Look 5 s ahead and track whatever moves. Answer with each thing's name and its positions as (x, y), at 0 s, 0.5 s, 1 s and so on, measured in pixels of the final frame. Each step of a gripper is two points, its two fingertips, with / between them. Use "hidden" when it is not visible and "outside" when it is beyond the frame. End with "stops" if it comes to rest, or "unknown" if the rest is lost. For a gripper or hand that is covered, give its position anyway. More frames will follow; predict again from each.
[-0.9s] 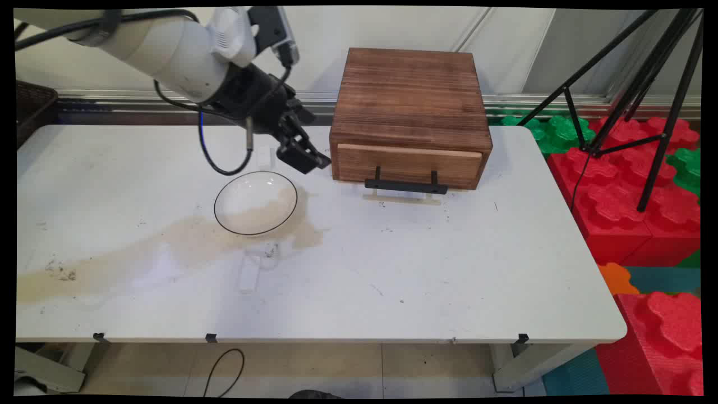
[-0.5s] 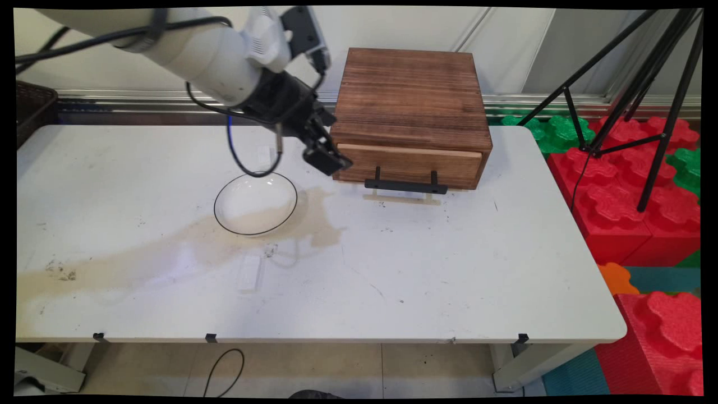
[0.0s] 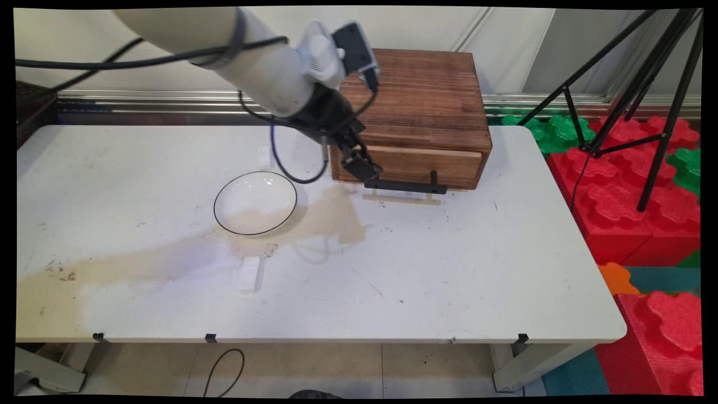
wooden drawer with black handle: (409, 130) (409, 130) (409, 130) (409, 130) (409, 130) (409, 132) (409, 137) (410, 147) (410, 158) (411, 170) (412, 184)
metal fork: hidden hidden hidden hidden hidden hidden hidden hidden hidden (408, 189) (408, 204)
black two-finger gripper: (377, 176)/(363, 130) (395, 188)/(384, 144) (411, 199)/(402, 157) (421, 208)/(411, 168) (425, 217)/(415, 177) (426, 224)/(416, 184) (423, 233)/(413, 192) (416, 248)/(407, 205) (409, 265)/(401, 221) (403, 285)/(395, 238) (399, 308)/(391, 258)

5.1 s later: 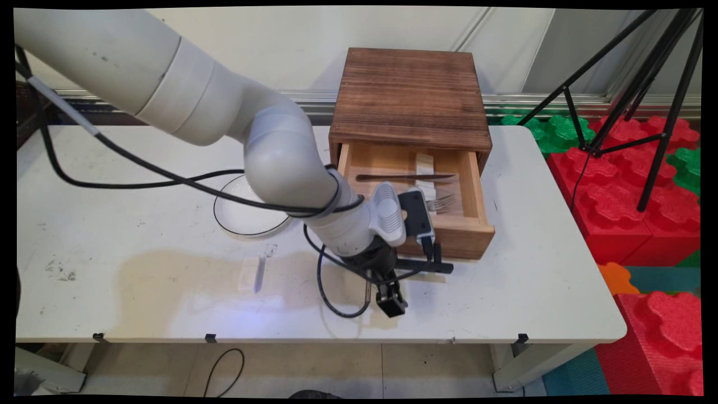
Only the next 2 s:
wooden drawer with black handle: (412, 186) (412, 198) (413, 209) (414, 217) (414, 221)
metal knife: (406, 177) (405, 188) (405, 198) (404, 205) (404, 209)
metal fork: (408, 206) (409, 219) (409, 232) (409, 240) (409, 244)
black two-finger gripper: (398, 311)/(390, 260) (395, 330)/(388, 276) (390, 348)/(383, 292) (385, 361)/(378, 302) (384, 368)/(377, 307)

